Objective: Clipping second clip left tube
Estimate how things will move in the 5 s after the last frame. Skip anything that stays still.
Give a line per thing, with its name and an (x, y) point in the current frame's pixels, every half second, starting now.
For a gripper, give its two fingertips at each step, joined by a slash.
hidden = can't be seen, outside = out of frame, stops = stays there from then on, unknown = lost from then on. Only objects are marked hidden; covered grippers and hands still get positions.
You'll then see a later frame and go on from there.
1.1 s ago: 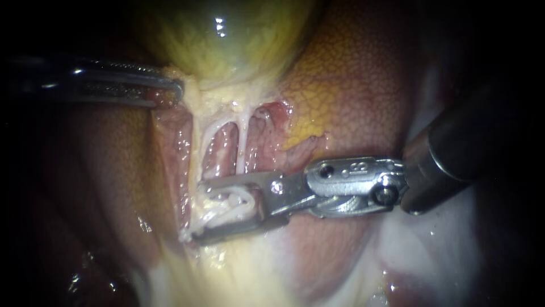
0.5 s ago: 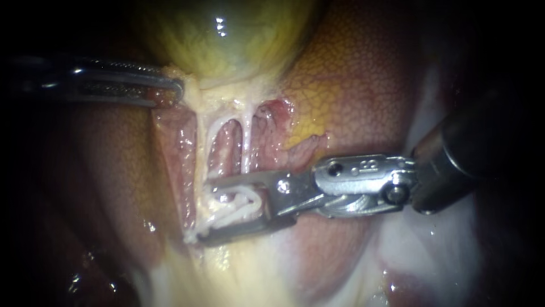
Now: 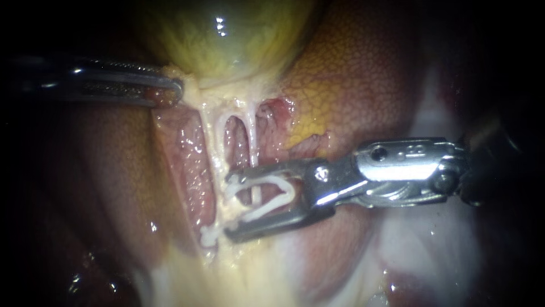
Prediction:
white surgical clip: (263, 195) (270, 192) (275, 190) (280, 189) (282, 186) (280, 182) (278, 177) (275, 176) (278, 175) (292, 177) (283, 181)
right gripper: (229, 177)/(227, 234) (236, 172)/(235, 227) (240, 170)/(240, 225) (244, 169)/(246, 226) (245, 167)/(248, 223) (247, 164)/(250, 217) (249, 160)/(251, 211) (247, 158)/(248, 209) (248, 158)/(251, 211) (259, 159)/(264, 215) (252, 164)/(254, 218)

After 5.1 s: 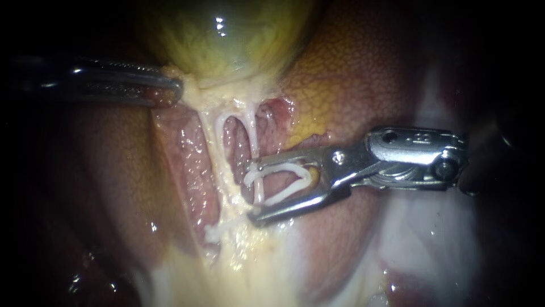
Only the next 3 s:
white surgical clip: (280, 182) (271, 181) (254, 187) (237, 205) (228, 220) (220, 217) (213, 211)
right gripper: (250, 165)/(250, 219) (243, 164)/(244, 215) (224, 171)/(227, 223) (204, 190)/(210, 245) (192, 210)/(205, 260) (181, 214)/(191, 247) (173, 214)/(176, 230)

